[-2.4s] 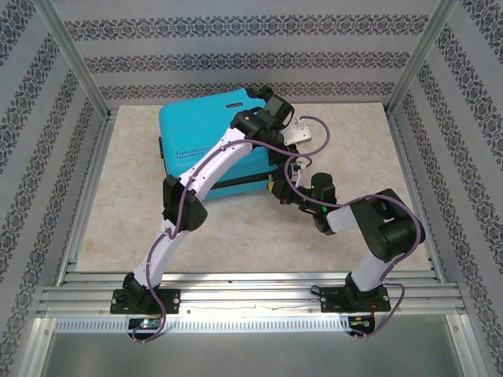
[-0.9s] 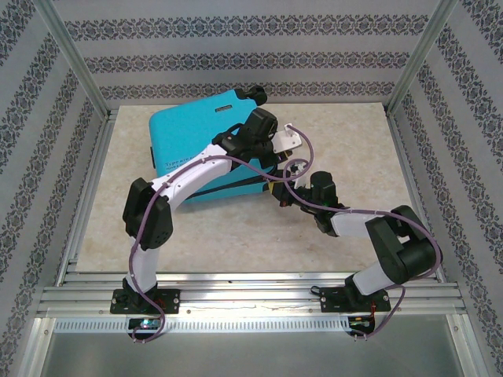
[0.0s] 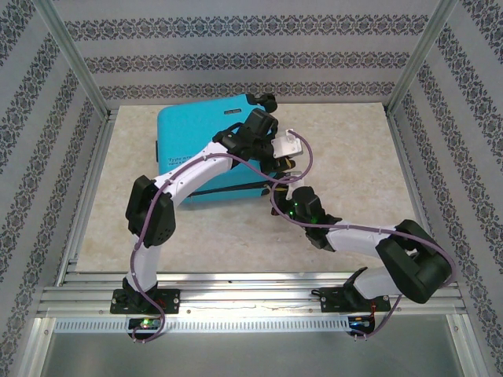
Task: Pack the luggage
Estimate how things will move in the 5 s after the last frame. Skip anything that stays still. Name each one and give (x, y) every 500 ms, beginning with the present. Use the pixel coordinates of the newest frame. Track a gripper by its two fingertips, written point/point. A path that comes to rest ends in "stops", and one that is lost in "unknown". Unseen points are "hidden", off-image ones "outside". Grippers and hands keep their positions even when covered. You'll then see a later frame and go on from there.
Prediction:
robot's right gripper: (274, 190)/(274, 190) (280, 186)/(280, 186) (275, 190)/(275, 190) (270, 189)/(273, 187) (269, 189)/(275, 187) (268, 188)/(276, 185) (268, 204)/(275, 199) (269, 197)/(278, 192) (270, 188)/(279, 183) (270, 186)/(270, 186) (274, 187)/(274, 187)

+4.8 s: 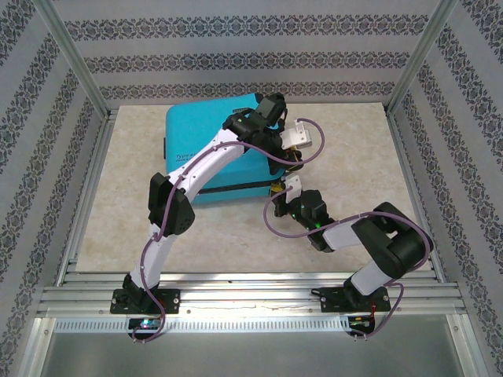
turquoise wheeled suitcase: (224, 148) (223, 149) (220, 148) (220, 149) (215, 154) (212, 156) (213, 153) (215, 153) (208, 151) (202, 144) (201, 141)
robot's left gripper: (294, 154)/(296, 162) (294, 153)/(295, 161) (290, 151)/(292, 160) (290, 154)/(292, 163) (282, 163)/(283, 172) (273, 175)/(273, 184) (271, 190)/(271, 190) (249, 185)/(250, 187) (205, 179)/(207, 180) (173, 169)/(175, 169) (190, 161)/(204, 160)
robot's right gripper: (272, 187)/(272, 187) (276, 188)/(276, 188) (274, 187)/(275, 187) (286, 181)/(286, 181) (277, 182)/(277, 182) (272, 172)/(272, 172) (279, 151)/(279, 151) (278, 158)/(278, 158) (267, 171)/(267, 171) (251, 176)/(252, 176) (252, 172)/(252, 172)

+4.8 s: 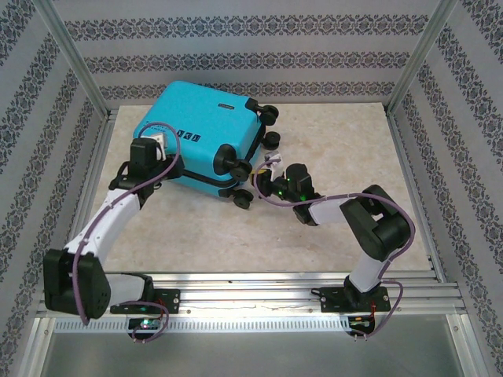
robot's left gripper: (173, 162)/(180, 161) (210, 171)/(225, 168) (235, 172)/(252, 164) (237, 170)/(254, 161) (239, 167)/(255, 156) (242, 164)/(251, 155) (241, 164)/(248, 156) (232, 171)/(240, 164) (230, 174)/(238, 169) (214, 177)/(222, 172) (188, 172)/(194, 167)
robot's right gripper: (251, 173)/(251, 173) (251, 172)/(251, 172) (252, 172)/(252, 172) (253, 171)/(253, 171) (253, 172)/(253, 172) (253, 172)/(253, 172) (253, 172)/(253, 172) (255, 167)/(255, 167) (268, 156)/(268, 156) (281, 149)/(281, 149) (285, 155)/(285, 155)

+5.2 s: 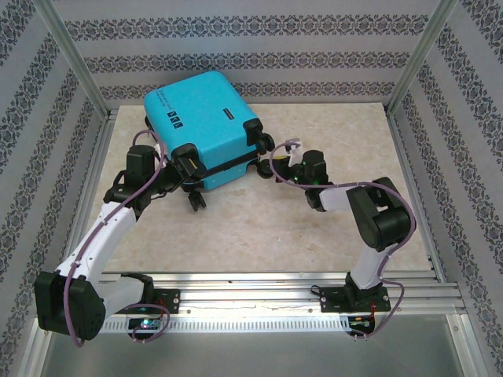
robot's left gripper: (188, 172)/(194, 167) (181, 174)/(187, 169) (172, 171)/(184, 163) (174, 177)/(187, 169) (181, 181)/(194, 173) (188, 173)/(192, 170) (195, 159)/(199, 152) (198, 155)/(201, 147) (197, 153)/(199, 145) (195, 155)/(197, 148) (192, 171)/(194, 164)
robot's right gripper: (272, 159)/(272, 159) (261, 164)/(267, 162) (261, 165)/(268, 163) (260, 167)/(268, 164) (259, 168)/(266, 165) (255, 170)/(262, 167) (258, 169)/(266, 166) (255, 159)/(263, 156) (255, 154)/(258, 153) (257, 153)/(257, 153) (262, 165)/(262, 165)

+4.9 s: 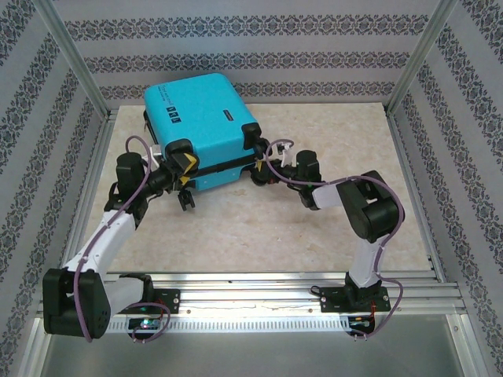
robot's left gripper: (192, 167)/(194, 159) (192, 170)/(193, 164) (176, 158)/(184, 152) (224, 149)/(240, 147) (247, 154)/(266, 154) (253, 156)/(272, 156) (258, 153)/(278, 152) (261, 153)/(269, 152) stops

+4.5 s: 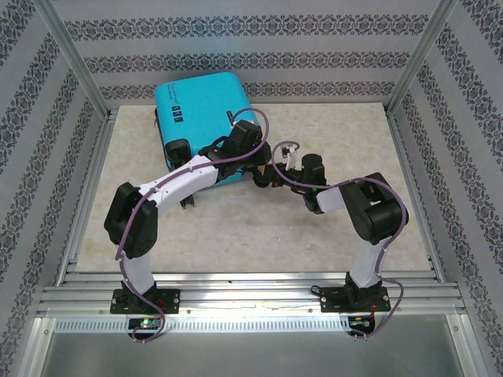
robot's left gripper: (258, 153)/(265, 152) (258, 153)/(266, 151) (259, 152)/(266, 150) (259, 152)/(267, 150) (259, 151)/(266, 149) (258, 150)/(265, 149) (258, 150)/(265, 148) (258, 149)/(265, 147) (260, 152)/(267, 150) (256, 157)/(263, 156) (249, 167)/(256, 167)
robot's right gripper: (261, 167)/(262, 167) (260, 168)/(263, 168) (254, 167)/(260, 167) (255, 164)/(258, 164) (254, 162)/(257, 163) (251, 163)/(253, 164) (251, 163)/(251, 163) (252, 163)/(252, 163) (257, 164)/(257, 164) (259, 169)/(259, 169) (261, 174)/(261, 174)

